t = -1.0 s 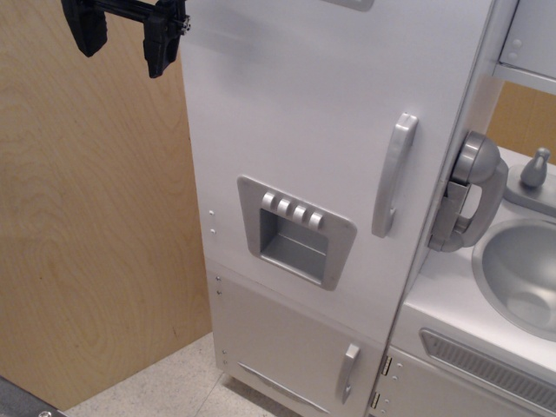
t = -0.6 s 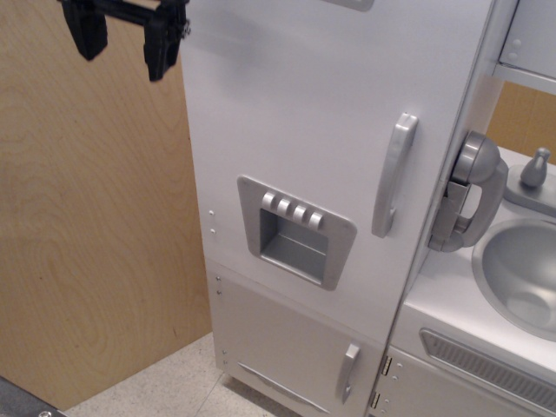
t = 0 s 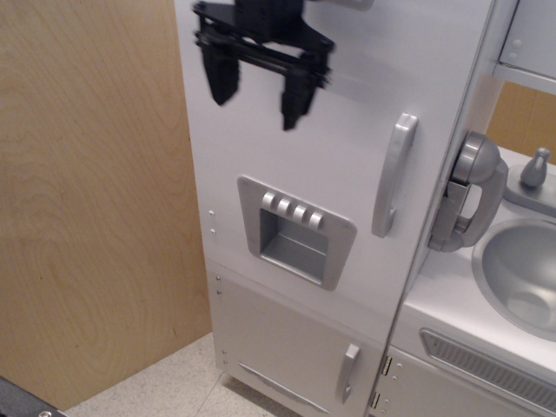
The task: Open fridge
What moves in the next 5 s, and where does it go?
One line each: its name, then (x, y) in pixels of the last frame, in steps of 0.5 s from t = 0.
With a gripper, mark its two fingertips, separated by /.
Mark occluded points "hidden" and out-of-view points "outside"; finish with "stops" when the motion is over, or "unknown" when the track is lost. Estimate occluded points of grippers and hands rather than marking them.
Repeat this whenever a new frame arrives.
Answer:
white fridge door with ice dispenser: (318, 146) (318, 146) (318, 146) (318, 146) (318, 146) (302, 157) (286, 169) (286, 169) (292, 166) (301, 162) (301, 162)
black robot gripper: (221, 104)/(288, 129) (313, 152)/(383, 180) (328, 167)/(395, 193) (348, 172)/(396, 192) (371, 182)/(394, 191) (311, 197)/(345, 218) (252, 213)/(295, 246) (278, 233)/(339, 283) (363, 260)/(428, 321) (416, 271)/(478, 333) (448, 247)/(512, 298)

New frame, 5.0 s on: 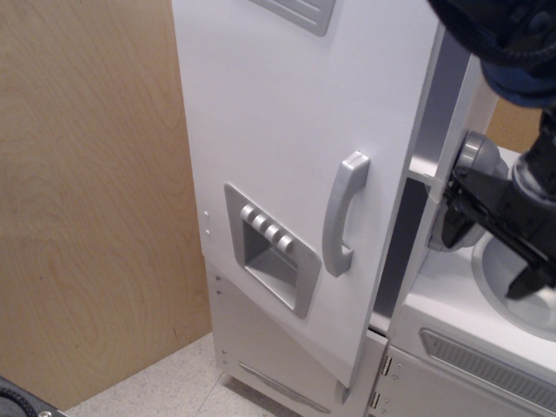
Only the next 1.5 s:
white fridge door with ice dispenser: (301, 162) (296, 164) (271, 176) (215, 191)
black robot gripper: (448, 247)/(512, 298) (387, 208)/(446, 252) (334, 219)/(388, 269) (255, 233)/(312, 287)

